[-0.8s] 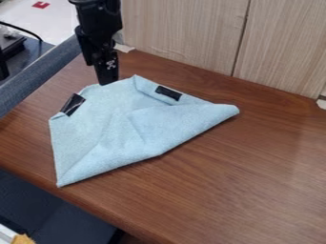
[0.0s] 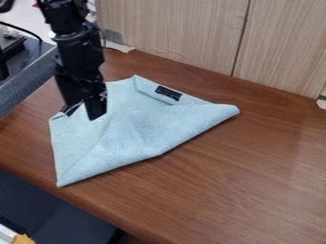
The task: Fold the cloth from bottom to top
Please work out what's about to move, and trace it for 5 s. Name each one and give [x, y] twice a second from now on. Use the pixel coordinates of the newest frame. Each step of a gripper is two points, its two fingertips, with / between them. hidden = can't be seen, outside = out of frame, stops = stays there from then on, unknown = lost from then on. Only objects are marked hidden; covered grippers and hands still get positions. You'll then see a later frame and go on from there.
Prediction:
light blue cloth: [127, 125] [127, 125] [127, 125] [128, 124] [130, 124] [133, 122] [138, 120] [151, 117] [167, 114] [176, 114] [182, 115]
black robot gripper: [73, 104]/[97, 118] [42, 132]/[72, 146] [41, 148]/[72, 162] [44, 154]/[75, 166] [53, 156]/[77, 164] [63, 151]/[77, 156] [70, 140]/[80, 144] [102, 117]/[110, 121] [152, 100]/[159, 104] [181, 107]/[188, 112] [197, 116]/[204, 121]

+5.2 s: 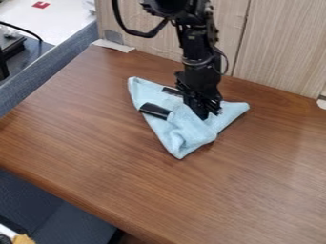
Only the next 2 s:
light blue cloth: [181, 114] [173, 111] [170, 108] [180, 102] [186, 107]
black robot gripper: [196, 115]/[204, 120] [184, 107]/[200, 120] [176, 93]/[197, 112] [186, 59]/[205, 82] [186, 45]/[204, 69]

